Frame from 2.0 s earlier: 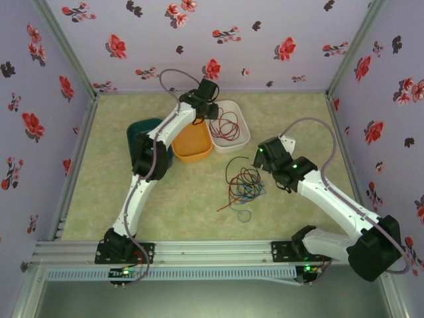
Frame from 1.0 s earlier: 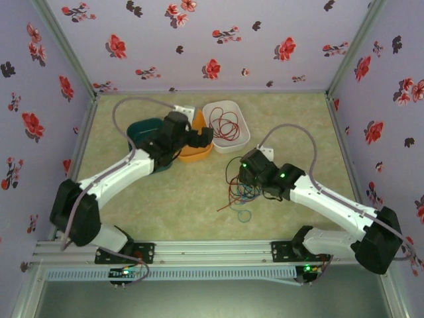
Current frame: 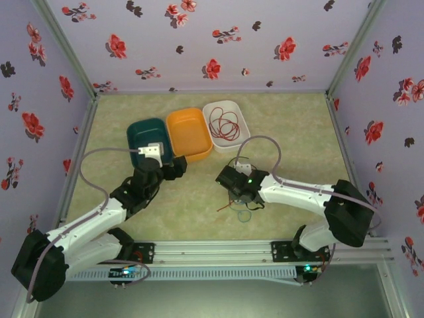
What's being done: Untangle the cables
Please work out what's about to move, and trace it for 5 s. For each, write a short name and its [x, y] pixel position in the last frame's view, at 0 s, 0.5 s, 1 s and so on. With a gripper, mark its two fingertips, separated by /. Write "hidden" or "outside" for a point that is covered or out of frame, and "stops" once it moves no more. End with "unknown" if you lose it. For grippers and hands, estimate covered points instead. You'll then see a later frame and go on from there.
red cable: [240, 186] [240, 186] [239, 185] [236, 182] [230, 176] [227, 168] [224, 145] [225, 124] [233, 107] [240, 95] [237, 105]
black cable: [249, 182] [249, 182] [249, 181] [246, 180] [242, 180] [238, 178] [234, 173] [231, 168] [228, 166] [225, 167] [225, 168]
black cable: [249, 187] [249, 187] [249, 187] [248, 187] [244, 187] [241, 186] [236, 183] [234, 181] [232, 179] stops
black cable: [237, 174] [237, 174] [237, 174] [237, 174] [237, 177] [236, 178] [232, 176] [228, 173] [221, 171] [218, 170] [218, 170]
blue cable: [246, 199] [246, 199] [246, 199] [242, 198] [233, 195] [228, 194] [226, 191] [228, 186] [229, 183] stops
robot's left gripper: [159, 157]/[182, 156] [159, 158]/[181, 156] [159, 158]/[181, 156] [159, 160]/[182, 158] [160, 160]/[182, 158] [176, 153]/[195, 157] [199, 157]/[215, 169] [206, 155]/[222, 169] [217, 152]/[231, 165] [225, 153]/[236, 165] [220, 155]/[235, 169]
robot's right gripper: [238, 191]/[245, 190] [237, 190]/[241, 190] [237, 190]/[241, 190] [239, 186]/[241, 186] [235, 177]/[235, 177] [233, 164]/[233, 164] [232, 139]/[232, 139] [236, 113]/[236, 113] [247, 93]/[247, 93] [253, 85]/[253, 85] [248, 80]/[248, 80]

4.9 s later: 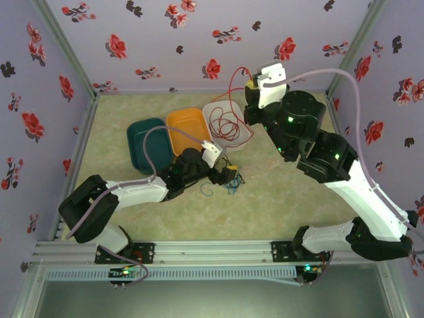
red cable: [237, 105] [239, 107] [241, 109] [242, 113] [235, 122] [231, 127] stops
robot's left gripper: [223, 154]/[237, 167] [203, 154]/[222, 167] [182, 152]/[204, 162] [180, 153]/[203, 162] [180, 154]/[203, 163] [181, 155]/[204, 164] [184, 157]/[206, 166] [184, 157]/[206, 166] [186, 155]/[208, 163] [207, 159]/[225, 166] [220, 174]/[226, 178]
robot's right gripper: [251, 83]/[251, 82] [248, 70]/[249, 70] [256, 69]/[256, 69] [250, 78]/[250, 78] [241, 94]/[242, 94] [237, 109]/[237, 109] [240, 114]/[240, 114] [231, 117]/[237, 115] [232, 110]/[243, 108] [248, 131]/[267, 132] [254, 146]/[278, 151]

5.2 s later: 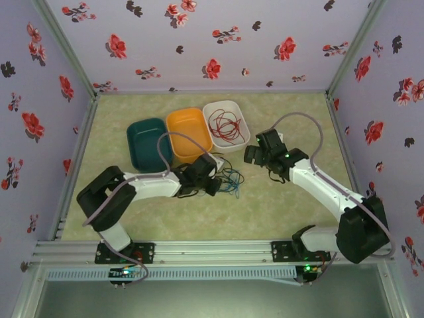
black cable: [224, 170] [221, 173] [220, 174] [219, 175] [223, 169] [229, 162] [236, 151] [238, 136] [240, 127] [232, 122] [217, 119]
black cable: [229, 181] [218, 187] [214, 190] [212, 191] [213, 190] [215, 188] [225, 183] [231, 180] [230, 183] stops
blue cable: [226, 184] [219, 190] [216, 193] [213, 194] [213, 193] [213, 192] [223, 187] [228, 184] [227, 185] stops
robot's left gripper: [218, 182]/[220, 183] [202, 194]/[202, 194] [192, 195]/[193, 196] [177, 183]/[199, 189] [187, 161]/[210, 164] [188, 160]/[211, 163] [191, 161]/[214, 164] [197, 162]/[219, 166] [197, 161]/[218, 166] [191, 157]/[212, 162] [166, 157]/[190, 158]
robot's right gripper: [251, 154]/[274, 159] [233, 170]/[251, 171] [224, 170]/[235, 173] [224, 171]/[226, 171] [229, 161]/[230, 161] [239, 149]/[239, 149] [241, 133]/[242, 133] [246, 119]/[246, 119] [251, 108]/[252, 108] [247, 102]/[248, 101] [219, 97]/[219, 97]

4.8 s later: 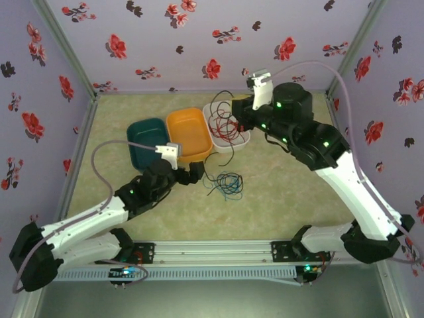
black cable: [224, 121] [206, 116] [192, 122] [190, 131] [188, 136] stops
black cable: [228, 184] [228, 184] [228, 184] [228, 184] [228, 184] [228, 184] [228, 184] [230, 185] [231, 185] [223, 188] [214, 190]
blue cable: [226, 186] [226, 186] [226, 186] [226, 186] [226, 186] [226, 186] [226, 186] [227, 187] [229, 188] [222, 192] [215, 196]
robot's left gripper: [179, 157]/[201, 160] [150, 161]/[174, 158] [145, 164]/[169, 160] [146, 165]/[170, 161] [150, 167]/[174, 164] [173, 157]/[197, 161] [206, 159]/[220, 170] [226, 168]/[232, 177] [235, 179]/[235, 179] [226, 175]/[226, 175] [223, 178]/[223, 178]
robot's right gripper: [232, 101]/[233, 101] [205, 92]/[206, 92] [192, 102]/[192, 102] [190, 120]/[192, 120] [194, 128]/[201, 127] [217, 129]/[231, 129] [249, 143]/[273, 149] [268, 150]/[292, 159] [268, 153]/[292, 163] [252, 165]/[274, 172] [231, 172]/[249, 176]

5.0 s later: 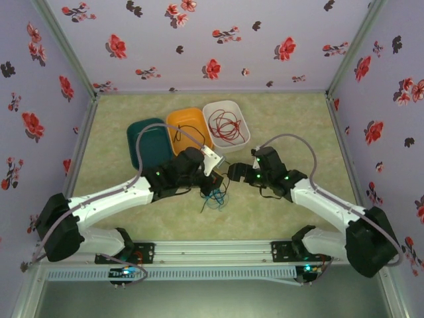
black cable: [214, 190] [216, 192] [217, 193] [215, 191] [211, 182] [206, 170] [204, 163] [207, 163] [210, 163] [213, 164] [212, 167]
black cable: [217, 177] [216, 177] [216, 178] [215, 177] [215, 176] [219, 176] [224, 179] [225, 181] stops
blue cable: [215, 196] [215, 198] [215, 198] [215, 198] [215, 195] [214, 189] [213, 183] [211, 183] [209, 184] [210, 189] [208, 193]
robot's left gripper: [223, 178]/[223, 178] [221, 181]/[222, 182] [220, 184]/[220, 185] [219, 182]/[219, 182] [209, 172]/[209, 173] [199, 160]/[199, 161] [199, 147]/[200, 147] [203, 147]/[203, 148] [208, 149]/[208, 149] [211, 152]/[211, 152] [212, 152]/[213, 153]
robot's right gripper: [230, 172]/[248, 177] [226, 176]/[244, 180] [218, 179]/[235, 180] [216, 194]/[232, 195] [223, 192]/[235, 193] [228, 190]/[238, 192] [242, 177]/[255, 178] [228, 173]/[240, 173] [214, 171]/[224, 170] [209, 174]/[218, 174] [211, 183]/[219, 182]

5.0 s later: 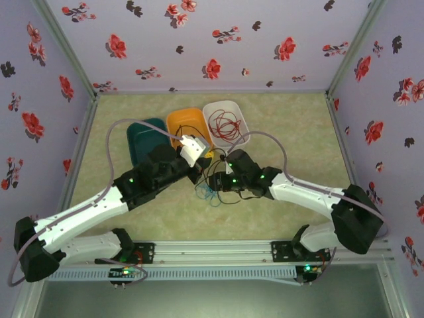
black cable: [212, 167] [212, 165] [202, 158] [192, 150] [187, 143] [187, 137] [188, 131] [193, 103] [182, 97] [174, 99] [183, 116]
blue cable: [208, 193] [213, 202] [213, 201] [212, 199] [211, 197] [211, 194] stops
robot's left gripper: [212, 152]/[213, 153] [208, 150]/[208, 151] [194, 142]/[195, 142] [179, 125]/[179, 126] [173, 114]/[173, 115] [179, 103]/[180, 104] [180, 97]/[181, 97] [160, 78]/[161, 78] [162, 68]/[162, 68] [161, 73]/[162, 73] [172, 86]/[173, 86]
robot's right gripper: [211, 183]/[219, 182] [211, 184]/[222, 184] [222, 186]/[229, 187] [235, 181]/[244, 182] [247, 183]/[259, 185] [222, 178]/[239, 174] [211, 189]/[225, 183] [217, 188]/[217, 187] [214, 187]/[227, 182] [222, 175]/[244, 169] [234, 170]/[258, 167]

